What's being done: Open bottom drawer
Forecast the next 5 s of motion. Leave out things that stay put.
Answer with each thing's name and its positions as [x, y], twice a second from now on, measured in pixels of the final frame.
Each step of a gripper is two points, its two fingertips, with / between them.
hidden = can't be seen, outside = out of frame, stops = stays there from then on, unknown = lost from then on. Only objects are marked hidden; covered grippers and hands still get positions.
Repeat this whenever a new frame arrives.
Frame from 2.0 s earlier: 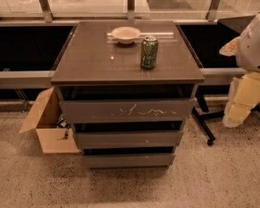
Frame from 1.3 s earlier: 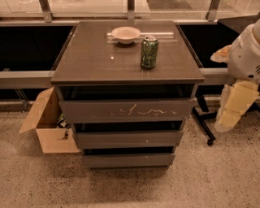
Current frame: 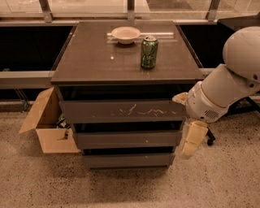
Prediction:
robot gripper: [173, 99]/[184, 157] [167, 116]/[179, 171] [162, 133]/[175, 185] [158, 145]/[171, 194] [157, 145]/[170, 193] [152, 148]/[166, 191] [149, 152]/[164, 191] [148, 154]/[161, 190] [147, 154]/[159, 188] [147, 154]/[157, 187] [148, 153]/[155, 186]

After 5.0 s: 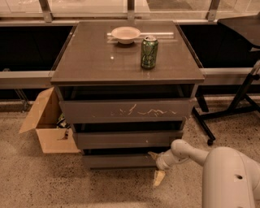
grey bottom drawer: [128, 159] [128, 159] [128, 159] [128, 159] [128, 159] [128, 160] [128, 164] [128, 163] [128, 163] [128, 164] [128, 167]
robot gripper: [148, 153]/[155, 186] [148, 151]/[153, 184] [149, 149]/[152, 181] [149, 148]/[149, 178] [148, 150]/[147, 173] [147, 153]/[146, 169] [146, 160]/[146, 170] [148, 149]/[149, 179] [147, 151]/[149, 182] [146, 157]/[148, 186] [145, 164]/[147, 186]

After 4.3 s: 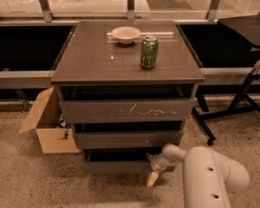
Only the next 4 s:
grey bottom drawer: [128, 163] [128, 166] [128, 169] [129, 170] [129, 169] [129, 169] [129, 170] [129, 174] [129, 175]
robot gripper: [146, 154]/[149, 186] [145, 162]/[147, 186] [144, 169]/[146, 185] [143, 168]/[146, 189] [143, 159]/[148, 194] [142, 168]/[147, 196] [141, 175]/[143, 194] [141, 182]/[143, 196] [141, 184]/[143, 196]

